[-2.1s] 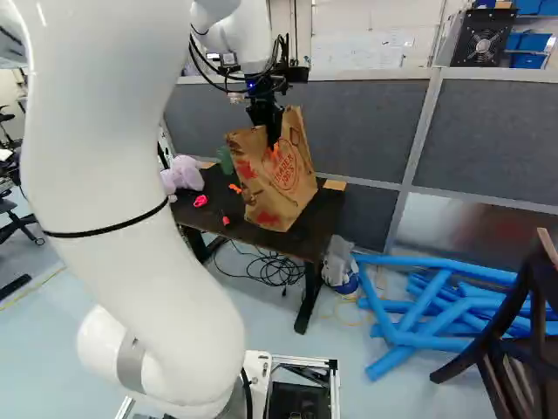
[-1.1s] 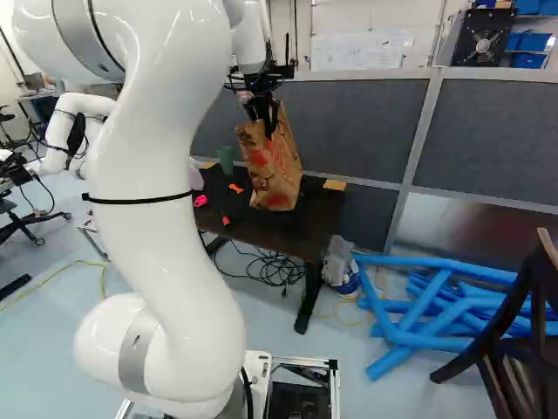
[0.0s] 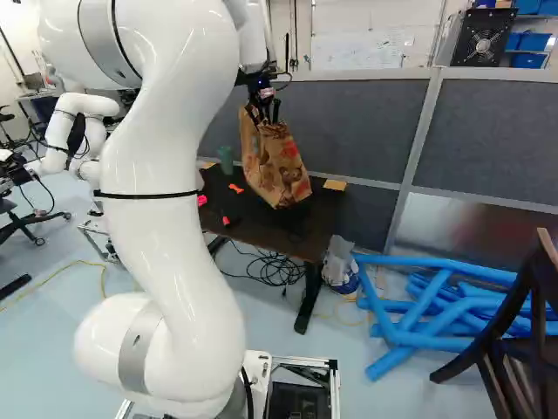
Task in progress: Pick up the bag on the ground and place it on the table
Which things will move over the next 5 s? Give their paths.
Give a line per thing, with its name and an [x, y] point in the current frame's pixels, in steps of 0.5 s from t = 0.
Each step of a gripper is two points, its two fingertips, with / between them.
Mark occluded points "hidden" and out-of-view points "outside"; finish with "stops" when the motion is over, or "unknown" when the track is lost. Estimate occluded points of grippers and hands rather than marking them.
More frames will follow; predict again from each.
brown paper bag: [275, 161] [274, 166] [274, 175] [274, 183] [274, 191] stops
black gripper with orange fingertips: [266, 144]/[269, 143] [266, 150]/[269, 149] [267, 158]/[270, 158] [267, 167]/[271, 166] [268, 174]/[271, 173] [260, 177]/[282, 175] [249, 173]/[290, 169] [248, 171]/[289, 166] [247, 165]/[287, 160] [244, 158]/[286, 153] [242, 152]/[284, 145]

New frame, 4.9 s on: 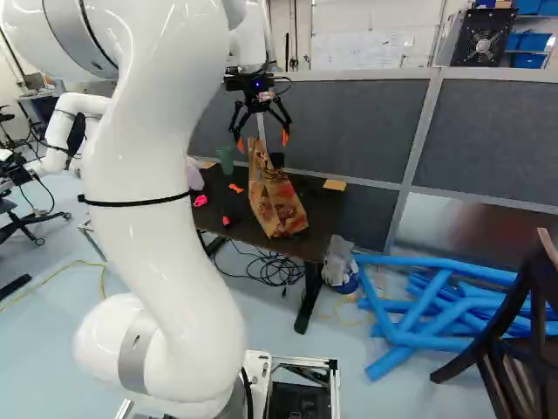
brown paper bag: [275, 194] [275, 194] [275, 194] [275, 190] [267, 182] [267, 176] [269, 171] stops

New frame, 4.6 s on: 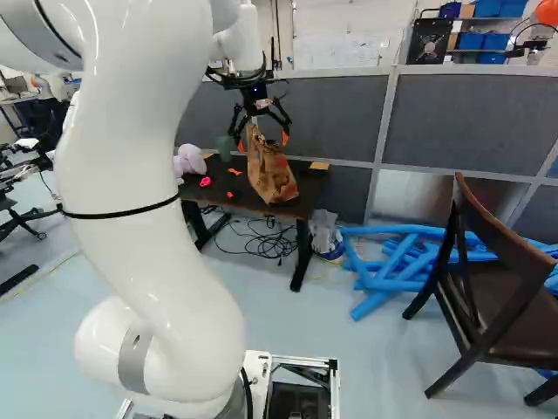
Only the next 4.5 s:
black gripper with orange fingertips: [242, 153]/[284, 145] [242, 160]/[284, 151] [243, 166]/[284, 156] [243, 174]/[283, 162] [242, 182]/[280, 170] [237, 189]/[276, 180] [232, 196]/[270, 189] [227, 202]/[266, 196] [224, 205]/[263, 200] [223, 206]/[263, 201]

